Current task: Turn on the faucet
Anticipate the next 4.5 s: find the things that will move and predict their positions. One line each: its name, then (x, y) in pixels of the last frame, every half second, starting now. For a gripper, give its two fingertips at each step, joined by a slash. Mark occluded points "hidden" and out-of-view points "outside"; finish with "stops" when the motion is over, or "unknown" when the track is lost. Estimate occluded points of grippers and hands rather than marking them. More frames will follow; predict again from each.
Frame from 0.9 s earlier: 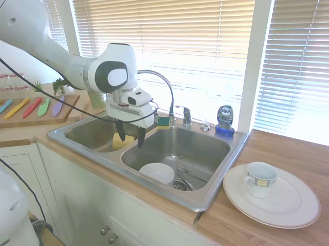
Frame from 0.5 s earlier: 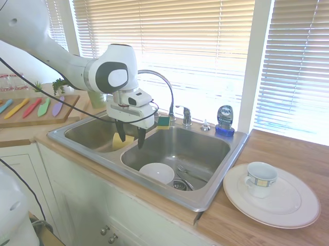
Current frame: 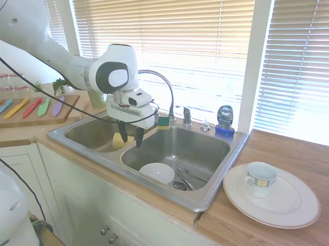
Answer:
gripper: (140, 147)/(126, 142) (138, 147)/(129, 143) (143, 136)/(142, 136) (161, 128)/(161, 128) (170, 122)/(170, 122) (178, 112)/(178, 112) (179, 106)/(179, 106) (180, 104)/(180, 104) (181, 104)/(181, 104) (179, 118)/(179, 118)

